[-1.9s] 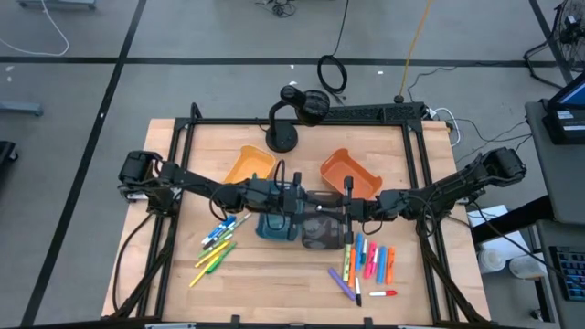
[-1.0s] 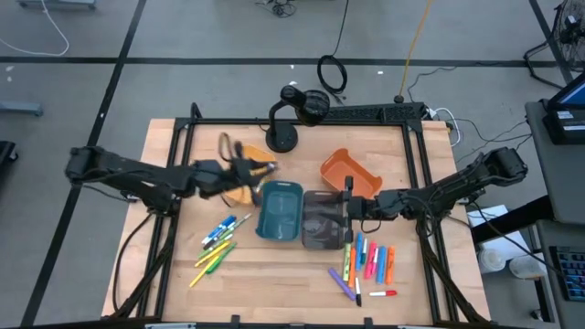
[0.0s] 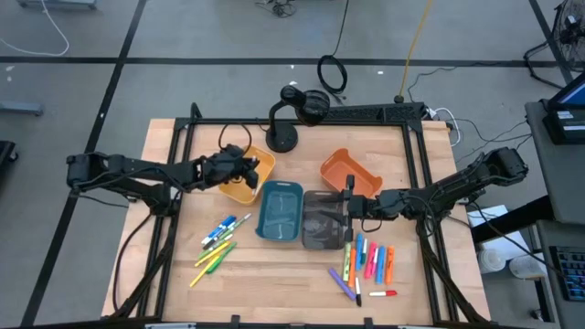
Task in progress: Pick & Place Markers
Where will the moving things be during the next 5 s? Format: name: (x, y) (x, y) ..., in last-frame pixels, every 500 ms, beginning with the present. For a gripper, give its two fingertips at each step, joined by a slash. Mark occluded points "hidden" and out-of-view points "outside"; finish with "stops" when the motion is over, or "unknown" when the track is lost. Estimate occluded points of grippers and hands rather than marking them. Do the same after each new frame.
white marker with black cap: (256, 165) (255, 173) (255, 179) (255, 180) (255, 181) (255, 181) (255, 181) (255, 181) (255, 181) (255, 181) hidden
white marker with red cap: (383, 293) (383, 293) (383, 293) (383, 293) hidden hidden hidden hidden hidden (324, 226) (322, 214)
blue highlighter: (381, 264) (381, 264) (381, 264) hidden (381, 264) (381, 264) (381, 264) (384, 249) (388, 212) stops
orange highlighter: (389, 265) (389, 265) (389, 265) hidden (389, 265) (389, 265) (389, 265) (395, 257) (409, 239) (417, 239) (417, 239)
robot's left gripper: (258, 160)/(260, 162) (260, 163)/(262, 166) (271, 170)/(273, 181) (274, 181)/(274, 193) (274, 179)/(274, 192) (275, 174)/(275, 188) (274, 168)/(275, 182) (274, 168)/(275, 182) (274, 168)/(275, 182) (276, 175)/(276, 189) (285, 187)/(283, 203)
robot's right gripper: (317, 210)/(318, 201) (317, 211)/(318, 202) (321, 230)/(321, 221) (355, 269)/(355, 260) (376, 298)/(377, 291) (387, 294)/(389, 287) (390, 279)/(392, 276) (384, 277)/(385, 276) (347, 259)/(347, 258) (322, 228)/(322, 226) (318, 213)/(318, 211)

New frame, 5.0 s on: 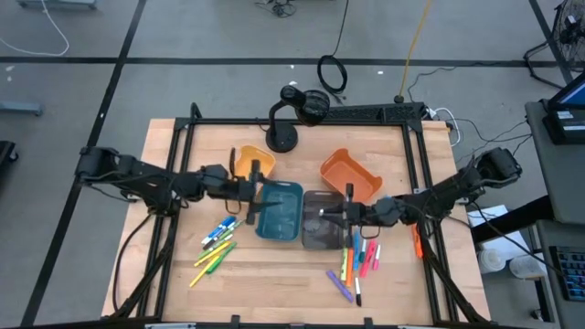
white marker with red cap: (322, 214) (321, 208) (320, 208) (320, 208) (305, 194) (265, 168) (247, 159) (249, 165) (250, 184) stops
robot's left gripper: (285, 187)/(283, 203) (320, 201)/(318, 216) (328, 207)/(325, 222) (327, 210)/(327, 212) (315, 194)/(315, 196) (267, 161)/(268, 163) (250, 156)/(251, 158) (250, 155)/(252, 158) (249, 151)/(255, 159) (258, 162)/(261, 171) (258, 161)/(261, 171)
robot's right gripper: (318, 213)/(318, 211) (317, 208)/(317, 206) (317, 208)/(317, 207) (317, 209)/(317, 208) (317, 215)/(317, 208) (317, 215)/(317, 208) (317, 214)/(317, 207) (317, 214)/(317, 207) (317, 222)/(317, 216) (318, 224)/(317, 218) (317, 259)/(316, 250)

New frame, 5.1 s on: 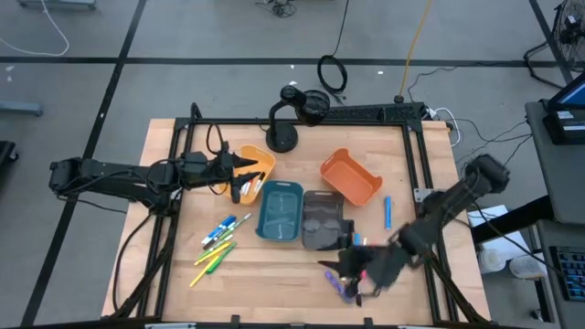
white marker with black cap: (357, 292) hidden hidden hidden hidden hidden hidden (322, 236) (319, 240) (317, 240) (308, 233)
robot's left gripper: (258, 162)/(261, 172) (258, 163)/(260, 173) (258, 165)/(260, 174) (258, 164)/(260, 174) (258, 165)/(260, 174) (258, 164)/(260, 174) (259, 167)/(262, 176) (280, 214)/(276, 226) (311, 229)/(307, 241) (325, 236)/(321, 247) (323, 231)/(320, 243)
robot's right gripper: (318, 261)/(318, 250) (352, 290)/(360, 283) (352, 302)/(359, 298) (359, 296)/(365, 293) (361, 294)/(364, 292) (368, 291)/(369, 291) (337, 246)/(338, 245) (315, 241)/(315, 239) (316, 241)/(316, 240) (316, 242)/(316, 240) (304, 235)/(304, 234)

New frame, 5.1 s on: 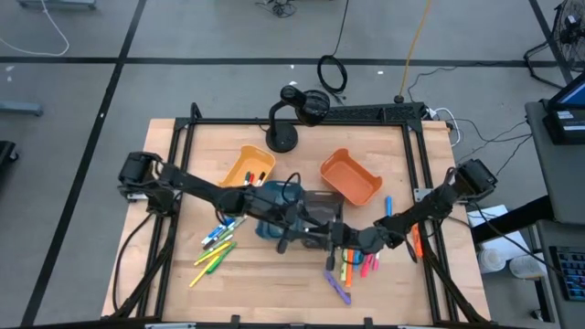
white marker with black cap: (306, 231) (307, 231) (307, 225) (290, 201) (260, 175) (252, 178) (243, 181) stops
robot's left gripper: (321, 226)/(317, 238) (316, 222)/(312, 233) (315, 228)/(314, 230) (304, 201)/(303, 204) (254, 163)/(254, 165) (247, 155)/(249, 158) stops
robot's right gripper: (303, 233)/(304, 231) (303, 232)/(303, 230) (303, 232)/(303, 230) (305, 237)/(307, 230) (308, 245)/(309, 236) (309, 249)/(310, 241) (310, 251)/(311, 243) (323, 269)/(325, 263) (374, 259)/(377, 258) (380, 255)/(383, 253) (382, 255)/(386, 254)

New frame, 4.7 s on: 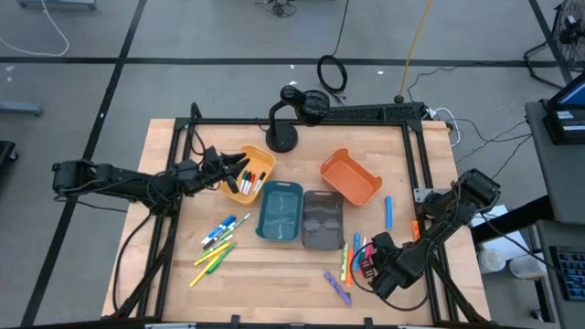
white marker with pink cap: hidden hidden hidden (362, 234) (340, 236) (312, 238) (301, 240) (300, 240) (292, 227) (255, 175) (246, 171)
robot's left gripper: (246, 154)/(250, 159) (246, 155)/(250, 159) (247, 155)/(250, 160) (246, 155)/(250, 160) (251, 164)/(253, 170) (260, 216)/(257, 224) (294, 227)/(293, 236) (305, 234)/(303, 243) (298, 223)/(298, 225) (258, 171)/(259, 173) (247, 165)/(249, 168)
robot's right gripper: (377, 257)/(382, 255) (384, 255)/(385, 254) (384, 237)/(385, 236) (364, 232)/(365, 231) (340, 239)/(340, 238) (306, 239)/(306, 237) (300, 239)/(300, 237) (300, 238)/(300, 237) (300, 242)/(301, 234) stops

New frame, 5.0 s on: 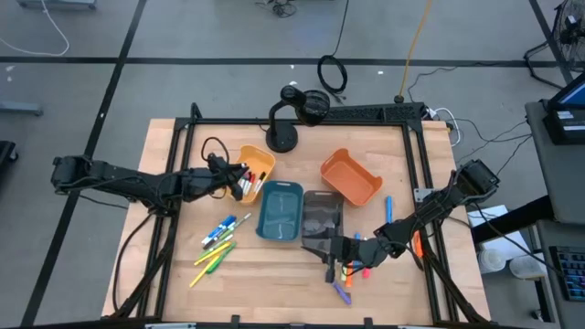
white marker with pink cap: (246, 171) (250, 187) stops
pink highlighter: (367, 260) (367, 260) (367, 260) hidden hidden hidden hidden (378, 251) (383, 254) (389, 257) (396, 265)
robot's left gripper: (247, 165)/(249, 168) (250, 173)/(255, 181) (256, 189)/(257, 200) stops
robot's right gripper: (301, 245)/(302, 237) (302, 249)/(303, 241) (315, 262)/(317, 254) (359, 251)/(362, 248) (362, 246)/(366, 242) (364, 250)/(368, 247) (360, 254)/(364, 251) (357, 253)/(361, 250) (365, 251)/(368, 248) (373, 250)/(374, 250) (362, 254)/(362, 253)

